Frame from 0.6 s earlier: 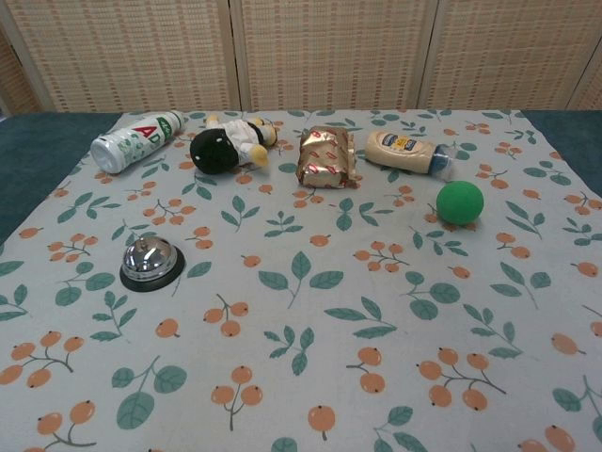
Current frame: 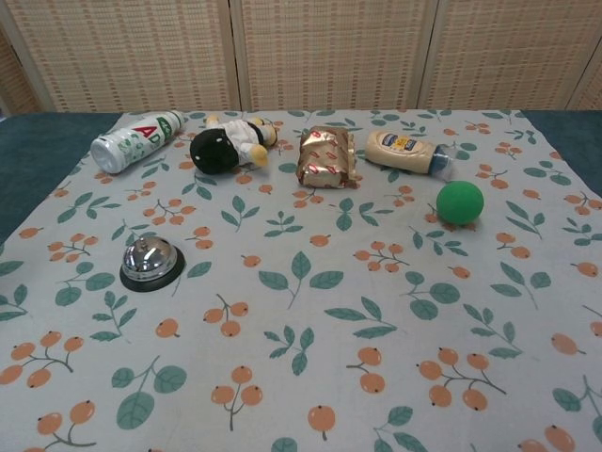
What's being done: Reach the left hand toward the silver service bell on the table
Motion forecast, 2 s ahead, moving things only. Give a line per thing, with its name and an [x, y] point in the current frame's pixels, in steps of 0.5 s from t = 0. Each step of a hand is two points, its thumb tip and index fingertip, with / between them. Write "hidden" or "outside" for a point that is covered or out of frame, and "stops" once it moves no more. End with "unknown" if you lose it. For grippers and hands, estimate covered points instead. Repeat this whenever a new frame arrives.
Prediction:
left robot hand: outside [34, 195]/[114, 156] [104, 249]/[169, 214] [99, 254]/[164, 220] [58, 232]/[134, 195]

